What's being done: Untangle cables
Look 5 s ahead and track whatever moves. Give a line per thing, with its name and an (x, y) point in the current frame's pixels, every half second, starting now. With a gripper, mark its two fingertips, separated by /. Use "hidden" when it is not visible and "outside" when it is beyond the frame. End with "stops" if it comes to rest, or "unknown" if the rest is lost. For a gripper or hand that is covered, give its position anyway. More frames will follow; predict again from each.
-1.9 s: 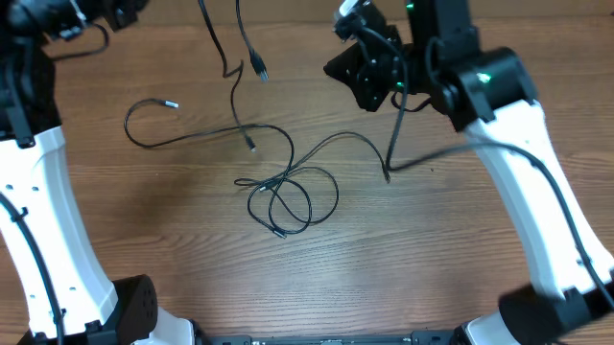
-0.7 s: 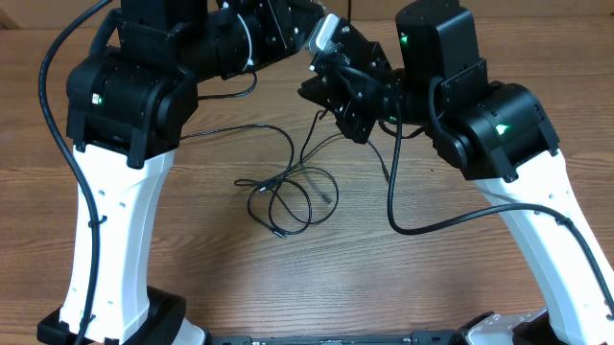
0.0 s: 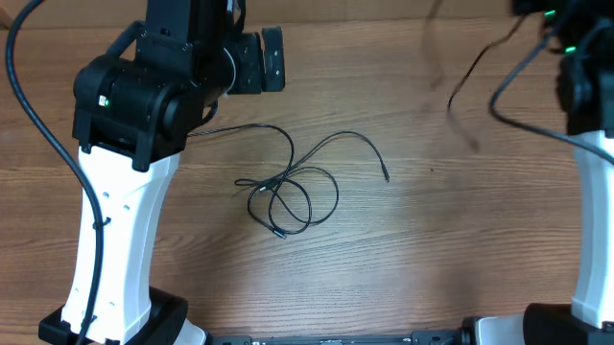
black cable with black plugs: (464, 59) (565, 96) hidden (599, 132) (593, 120) (599, 104) (533, 78) (505, 71) stops
robot's left gripper: (211, 54)/(277, 53) (231, 68)/(290, 71) (261, 69)/(311, 76) (267, 70)/(317, 79) (271, 76)/(320, 84) (269, 81)/(318, 90) (270, 81)/(319, 90) (268, 76)/(317, 85) (260, 66)/(310, 76) (160, 39)/(207, 16) (152, 52)/(198, 27)
robot's right gripper: outside outside outside outside (611, 63)/(611, 63) (558, 92)/(582, 110) (536, 6)/(577, 18) (450, 46)/(493, 45) (411, 83)/(449, 82) (303, 172)/(322, 143) (290, 221)/(290, 220)

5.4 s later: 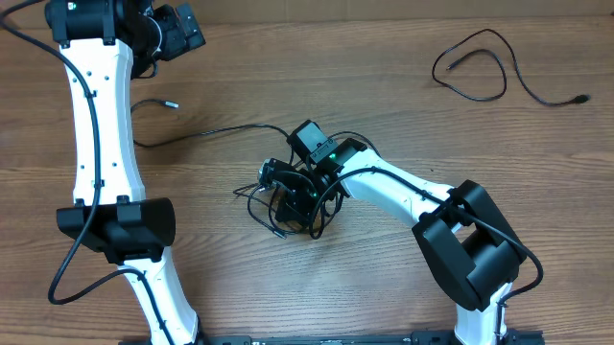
thin black USB cable: (310, 182) (309, 155) (308, 154) (307, 153) (309, 156) (344, 143) (430, 108) (516, 73) (568, 52) (603, 129) (603, 128)
black cable with silver plugs: (235, 161) (235, 161) (235, 161) (235, 161) (235, 161) (248, 160) (281, 156) (314, 153) (334, 150) stops
robot's left gripper: (153, 61)/(199, 38) (154, 65)/(200, 42) (154, 68)/(201, 46) (154, 71)/(202, 50) (154, 71)/(202, 51) (154, 73)/(202, 53) (154, 77)/(203, 61) (159, 75)/(208, 61) (179, 63)/(229, 53) (203, 61)/(254, 57) (206, 61)/(257, 62)
robot's right gripper: (285, 220)/(285, 220) (295, 130)/(295, 130) (406, 23)/(433, 11) (304, 124)/(339, 102) (308, 150)/(319, 145) (338, 97)/(338, 97) outside outside outside outside outside

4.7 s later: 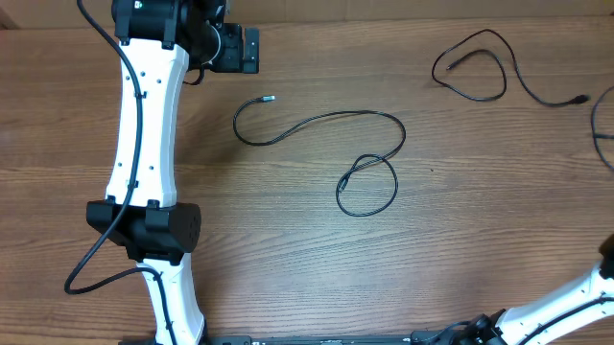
black cable with black plugs: (502, 70) (502, 70) (502, 70) (502, 70) (505, 69) (525, 68) (561, 91) (589, 109) (587, 105) (583, 124) (582, 132)
robot's right gripper: outside outside outside (462, 40)/(502, 51) (436, 58)/(444, 60) outside outside outside (610, 137)/(611, 138) outside outside

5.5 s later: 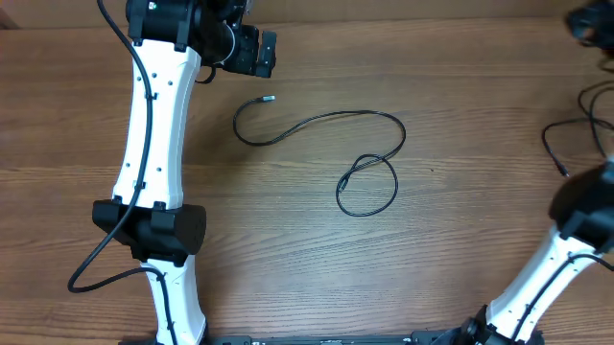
black cable with silver plugs: (334, 150) (334, 150) (334, 150) (334, 150) (335, 154) (348, 171) (420, 96) (543, 108) (592, 193) (573, 200) (561, 203)
robot's left gripper: (224, 56)/(273, 61) (224, 50)/(274, 58) (213, 24)/(265, 22) (169, 29)/(220, 12) (169, 33)/(220, 16) (170, 34)/(221, 17) (255, 12)/(299, 21) (335, 28)/(371, 58) (329, 32)/(367, 62) (329, 33)/(366, 63) (301, 12)/(347, 34)
robot's right gripper: (569, 17)/(611, 37) (479, 30)/(521, 37) (332, 100)/(361, 79) (303, 141)/(318, 111) (317, 136)/(317, 136) (333, 93)/(333, 93) outside outside outside outside (557, 38)/(593, 52)

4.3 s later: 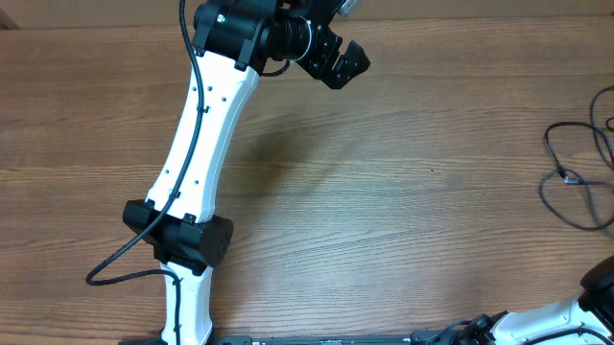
black cable with silver plugs: (578, 199) (566, 202) (556, 204) stops
robot's left gripper: (329, 33)/(366, 63) (311, 23)/(354, 49) (298, 12)/(345, 34) (292, 14)/(340, 35) (287, 30)/(334, 51) (285, 34)/(332, 56) stops
robot's right gripper: outside (604, 97)/outside outside outside (472, 262)/(581, 232) (451, 336)/(531, 313) (480, 279)/(566, 267) (442, 218)/(503, 196) (418, 215)/(461, 185) (436, 202)/(489, 182) (468, 193)/(523, 197)

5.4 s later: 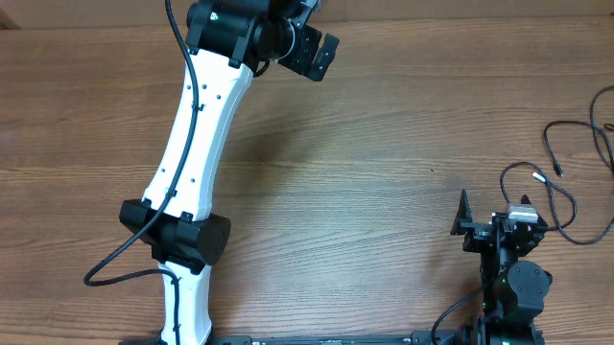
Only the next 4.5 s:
robot's left gripper: (285, 33)/(332, 56) (286, 33)/(332, 56) (285, 34)/(331, 57) (285, 34)/(331, 57) (284, 40)/(330, 63) (282, 28)/(328, 54) (271, 63)/(316, 92) (216, 149)/(266, 171) (183, 187)/(236, 200) (165, 197)/(219, 204)
robot's right gripper: (468, 194)/(523, 198) (448, 195)/(503, 192) stops

